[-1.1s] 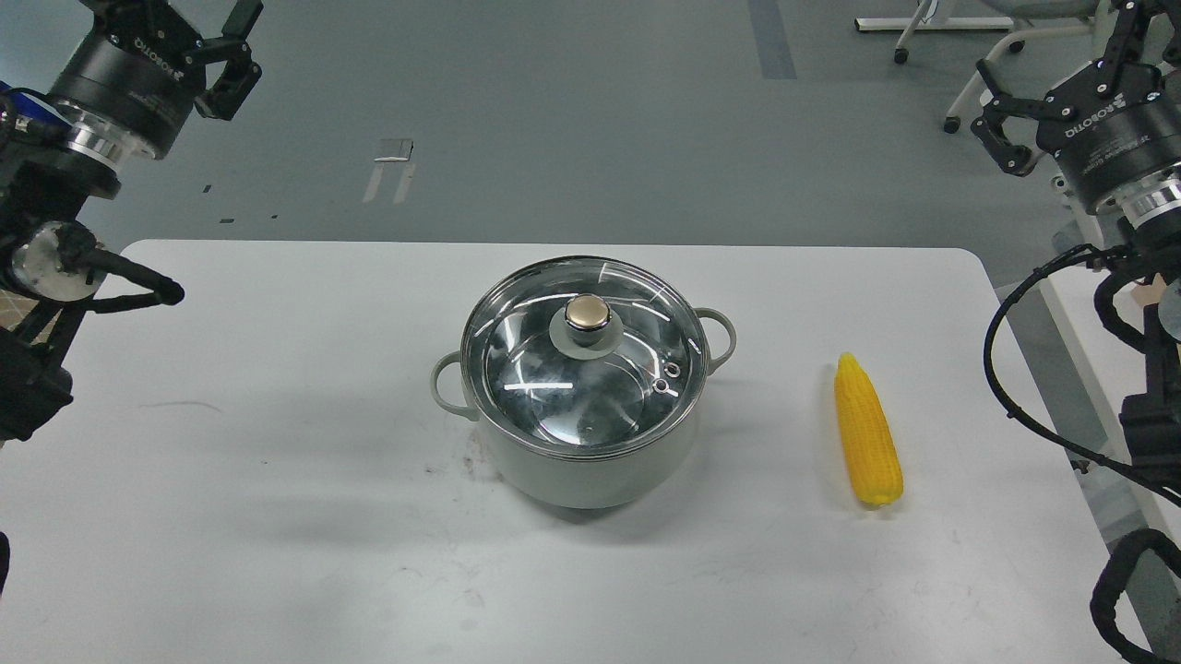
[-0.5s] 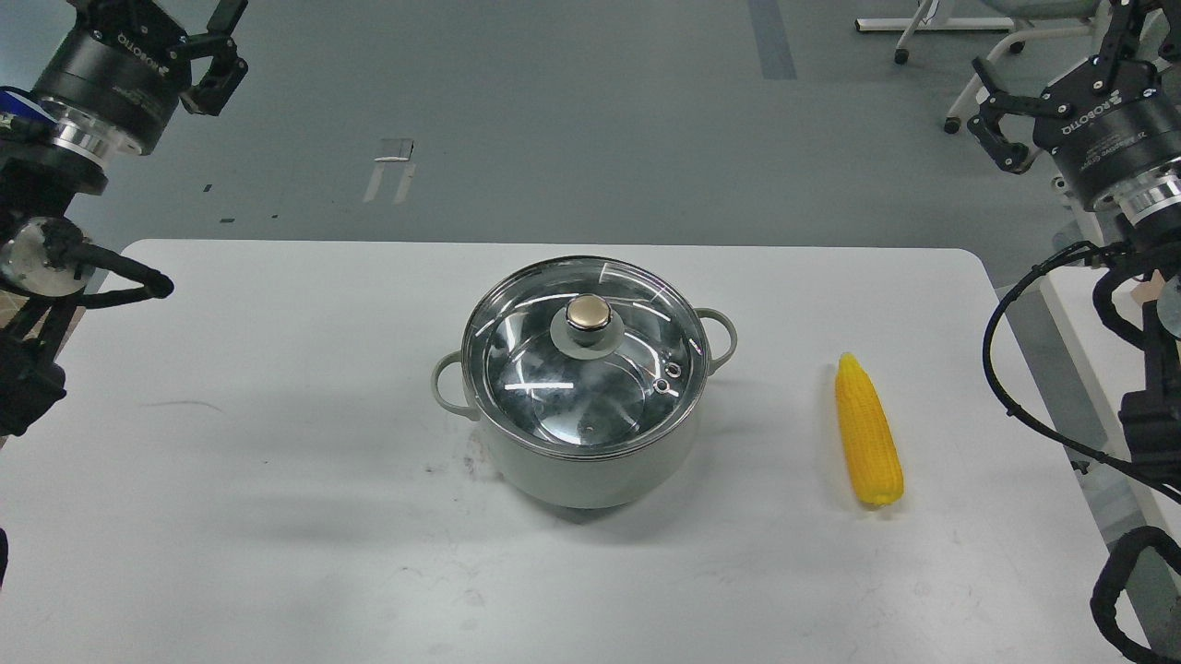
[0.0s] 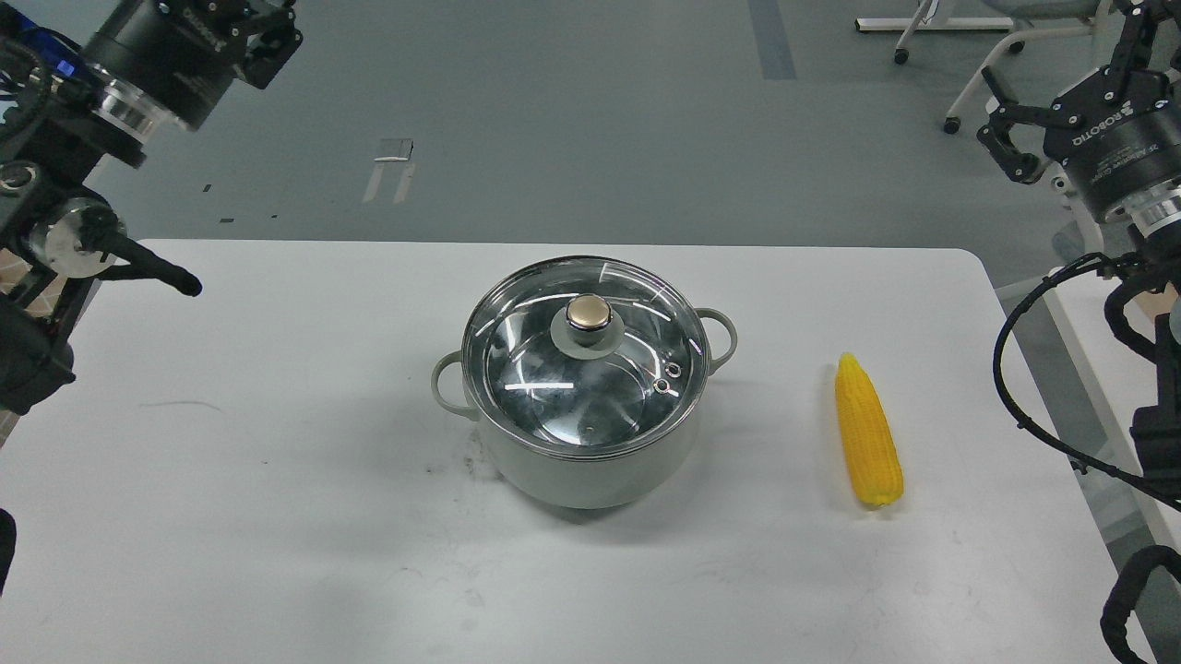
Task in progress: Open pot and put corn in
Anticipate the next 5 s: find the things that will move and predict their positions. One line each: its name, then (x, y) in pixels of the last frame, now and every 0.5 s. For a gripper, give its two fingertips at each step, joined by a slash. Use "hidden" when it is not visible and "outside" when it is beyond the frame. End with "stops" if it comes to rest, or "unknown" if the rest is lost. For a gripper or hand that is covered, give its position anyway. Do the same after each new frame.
glass pot lid: (585, 354) (585, 354) (585, 354) (585, 354) (517, 344) (423, 330) (329, 316) (247, 375) (245, 413) (244, 428) (244, 428)
robot's left gripper: outside (661, 216)/(613, 167) (645, 336)/(610, 276) (621, 322)/(595, 282) (621, 319)/(603, 292) (627, 265)/(608, 235) (372, 269)/(351, 244) (262, 342)/(237, 328) (256, 374)/(227, 362) (264, 391)/(211, 370) (186, 15)/(159, 55)
robot's right gripper: outside/(998, 61) outside/(1003, 62) outside/(1013, 64) outside/(993, 62) outside/(992, 56) outside/(996, 54) outside/(998, 59) outside/(996, 62) outside/(994, 67) outside/(987, 78) (1092, 56)/(1039, 145)

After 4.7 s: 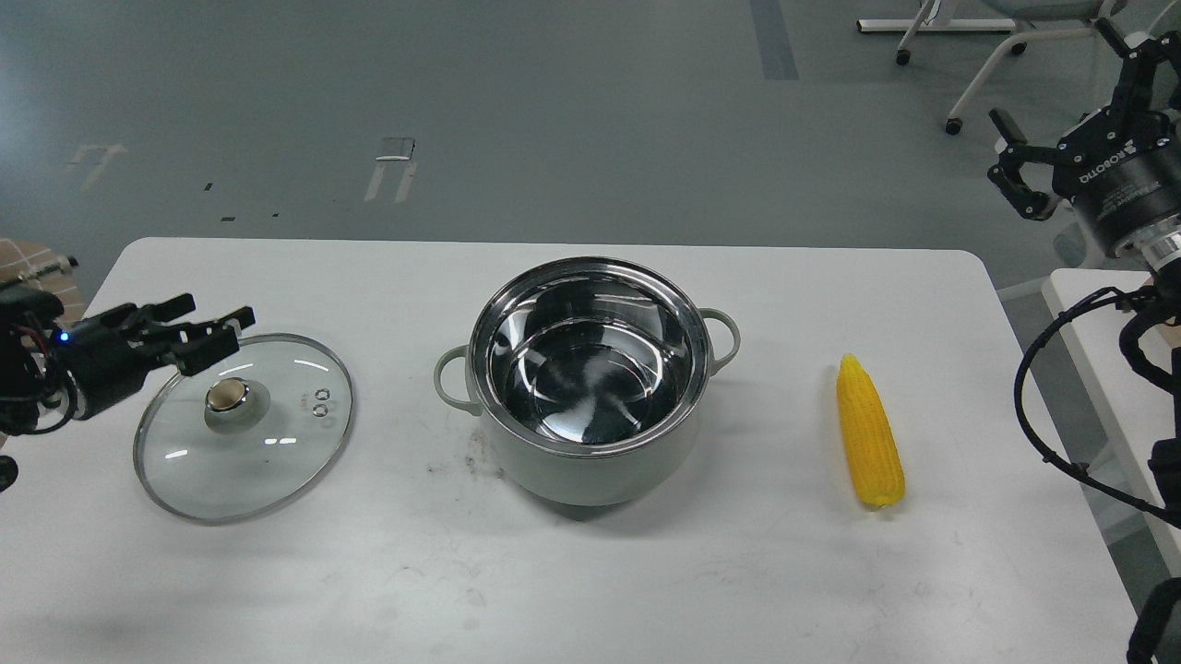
yellow corn cob: (867, 432) (867, 432) (867, 432) (867, 432) (876, 381) (763, 334) (590, 305) (589, 365) (590, 382) stops
robot's left gripper: (251, 300)/(193, 291) outside outside outside outside outside outside outside outside outside outside
robot's right gripper: (1108, 26)/(1007, 107) (1027, 139)/(1043, 205) (856, 336)/(923, 346) (832, 405)/(880, 406) (851, 405)/(863, 406) (768, 226)/(780, 225) (563, 309)/(596, 296) (537, 337)/(605, 308) (569, 161)/(647, 153) outside outside/(870, 19)

